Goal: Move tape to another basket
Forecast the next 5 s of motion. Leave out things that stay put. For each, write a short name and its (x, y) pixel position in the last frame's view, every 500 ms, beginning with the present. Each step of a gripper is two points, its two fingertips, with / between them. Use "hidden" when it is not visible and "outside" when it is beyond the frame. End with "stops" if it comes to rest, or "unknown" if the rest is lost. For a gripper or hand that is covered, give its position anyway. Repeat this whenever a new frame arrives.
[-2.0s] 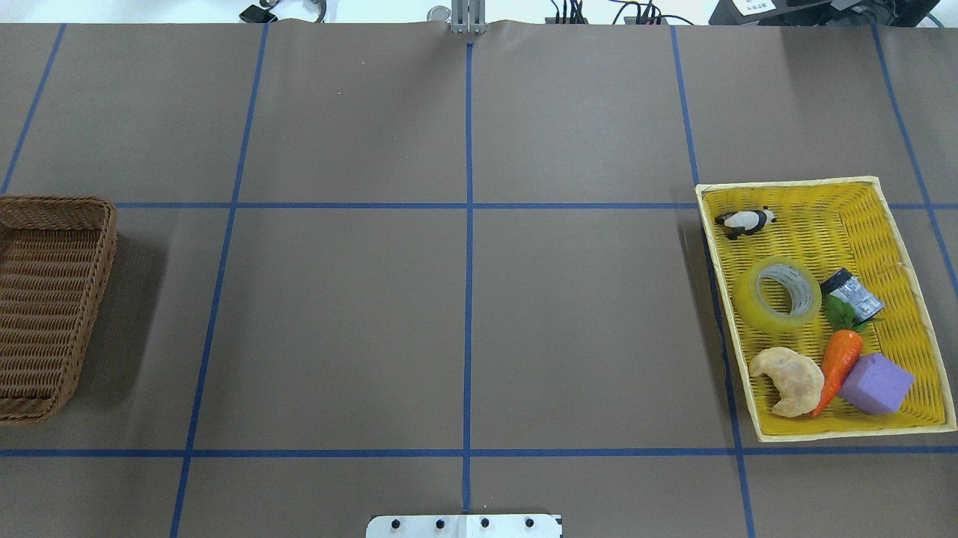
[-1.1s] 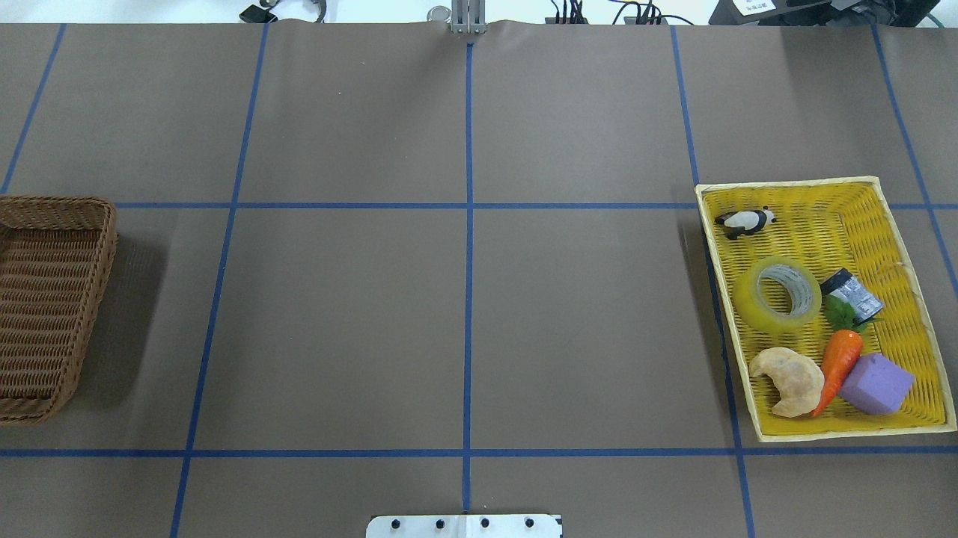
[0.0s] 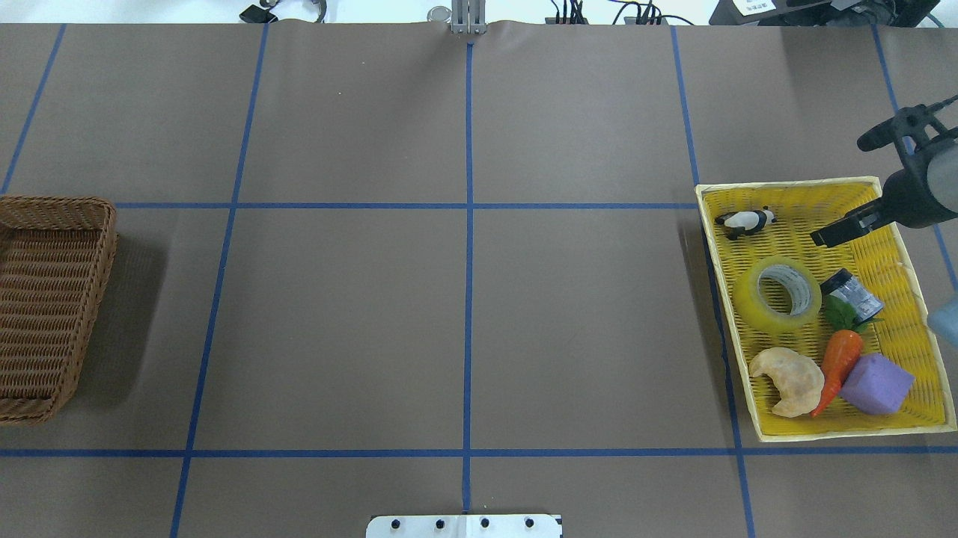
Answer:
yellow tape roll: (778, 294) (778, 294) (778, 294) (778, 294) (787, 280) (794, 239) (752, 188) (661, 160) (556, 173) (459, 193) (389, 216)
robot's left gripper: outside outside outside outside outside outside outside outside outside/(8, 95) (110, 100)/(141, 113) (189, 128)/(220, 141)
robot's right gripper: (814, 240)/(859, 216) (799, 271)/(842, 244) (784, 291)/(816, 266) (785, 289)/(800, 276) (795, 274)/(804, 266) (816, 233)/(824, 226) (771, 179)/(780, 174) (681, 154)/(692, 151) (577, 168)/(589, 164) (474, 192)/(488, 189) (411, 210)/(426, 207)

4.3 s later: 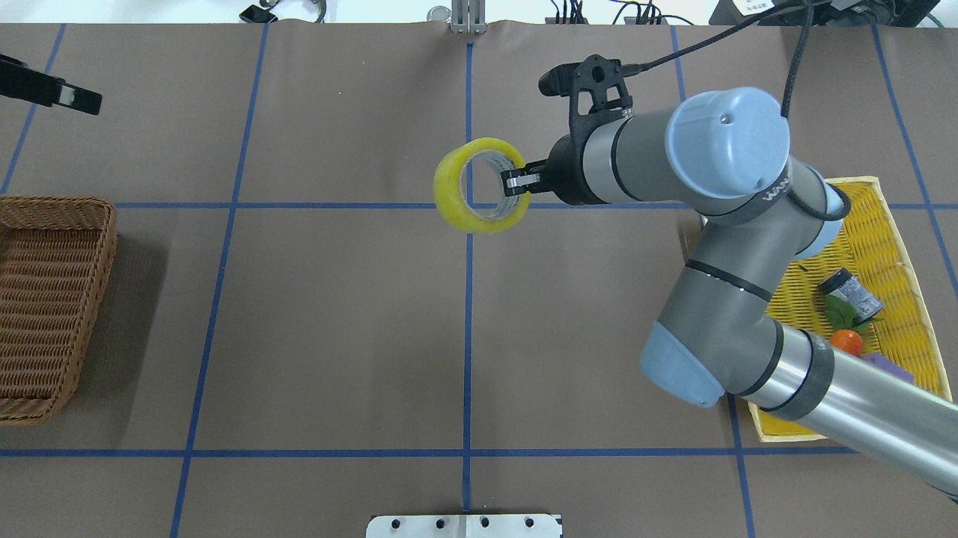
yellow tape roll: (482, 185) (411, 209) (354, 224) (315, 227) (298, 225) (293, 223) (290, 221) stops
robot's left gripper: (66, 88)/(98, 104) (177, 123)/(208, 135) (210, 142)/(240, 156) (229, 157)/(258, 174) (237, 166)/(266, 184) (244, 174)/(272, 192) (247, 179)/(276, 197) (258, 186)/(280, 200) stops
robot's right gripper: (505, 183)/(518, 180) (428, 206)/(443, 203) (377, 218)/(392, 214) (341, 220)/(357, 217) (327, 217)/(344, 214) (322, 215)/(339, 212) (320, 213)/(337, 210) (314, 209)/(338, 205) (304, 217)/(374, 206) (332, 226)/(400, 214) (394, 216)/(457, 206)

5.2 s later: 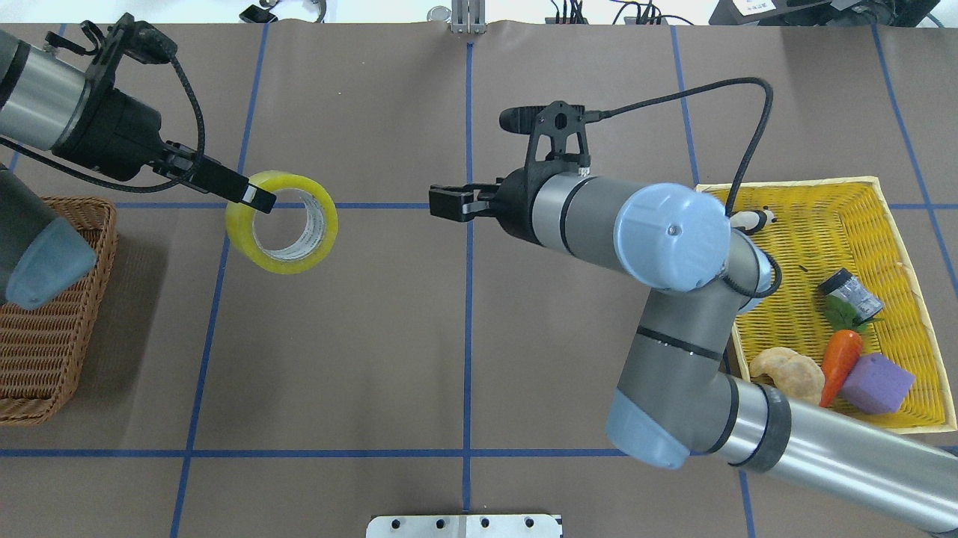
yellow tape roll: (281, 223) (232, 210) (128, 188) (27, 196) (6, 237) (3, 244) (2, 252) stops
robot's left gripper: (252, 195)/(271, 204) (207, 186)/(226, 192) (92, 167)/(111, 167) outside outside outside outside outside outside outside outside
robot's right gripper: (436, 190)/(496, 183) (574, 121)/(634, 116) (703, 108)/(761, 95) (842, 117)/(897, 97) (939, 143)/outside (946, 147)/outside stops

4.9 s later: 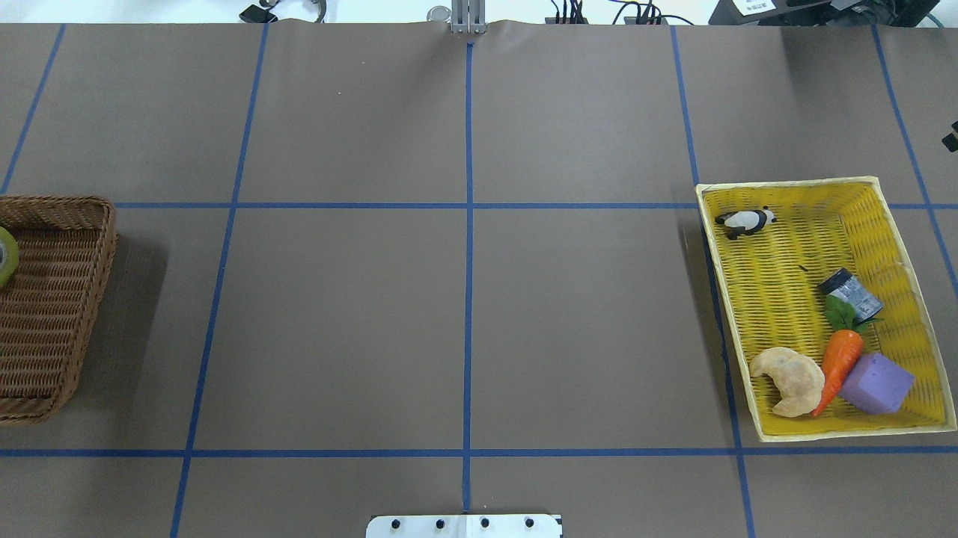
robot's right gripper: (946, 148)/outside (953, 154)/outside outside outside outside outside outside stops

